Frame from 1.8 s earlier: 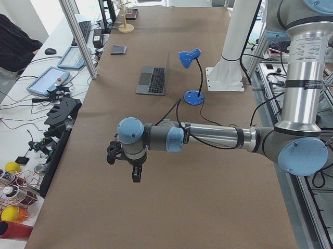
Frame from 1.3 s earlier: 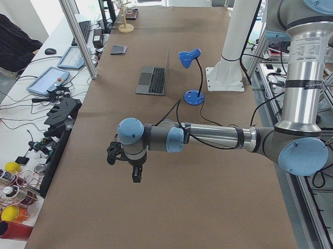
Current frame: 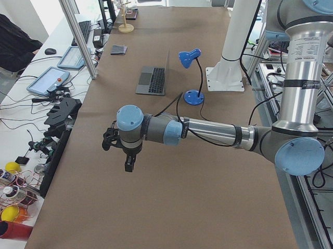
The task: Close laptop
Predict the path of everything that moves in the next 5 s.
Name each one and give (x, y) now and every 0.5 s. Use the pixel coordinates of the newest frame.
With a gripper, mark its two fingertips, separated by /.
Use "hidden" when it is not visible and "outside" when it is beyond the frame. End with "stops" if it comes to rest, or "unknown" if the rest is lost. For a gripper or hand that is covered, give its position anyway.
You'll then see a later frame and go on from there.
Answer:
robot's left gripper: (131, 168)/(135, 150) (112, 150)/(118, 133) (120, 123)/(121, 108) (141, 104)/(140, 91) (160, 88)/(160, 87) (174, 84)/(174, 84) (179, 78)/(179, 78) (176, 75)/(176, 75) (172, 74)/(172, 74) (165, 72)/(165, 72) (152, 76)/(152, 76)
robot's right gripper: outside (157, 4)/(157, 1) (151, 12)/(152, 10) (157, 23)/(159, 21) (175, 34)/(175, 33) (186, 44)/(186, 44) (189, 51)/(189, 51) (179, 56)/(179, 56) (170, 58)/(170, 58) (161, 59)/(161, 59) (155, 62)/(155, 62)

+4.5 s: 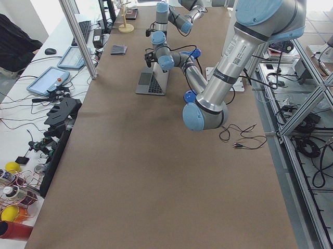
robot's left gripper: (165, 72)/(165, 72) (151, 77)/(151, 77) (147, 81)/(147, 81) (145, 83)/(145, 83) (143, 86)/(143, 86) (144, 86)/(144, 86) (144, 85)/(144, 85) (142, 78)/(142, 78) (134, 80)/(133, 73) (130, 102)/(132, 90) (132, 132)/(134, 118)
robot's right gripper: (160, 59)/(160, 59) (155, 62)/(155, 62) (147, 73)/(147, 73) (146, 75)/(146, 75) (146, 75)/(146, 75) (144, 73)/(144, 73) (143, 72)/(143, 72) (141, 61)/(141, 61) (140, 37)/(142, 36) (150, 26)/(150, 24) (158, 11)/(156, 6)

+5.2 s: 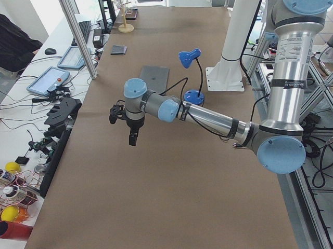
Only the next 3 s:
robot's left gripper: (133, 144)/(137, 129) (143, 166)/(145, 148) (135, 174)/(136, 155) (133, 175)/(134, 157) stops
robot's right gripper: (162, 3)/outside outside outside outside (165, 1)/outside stops

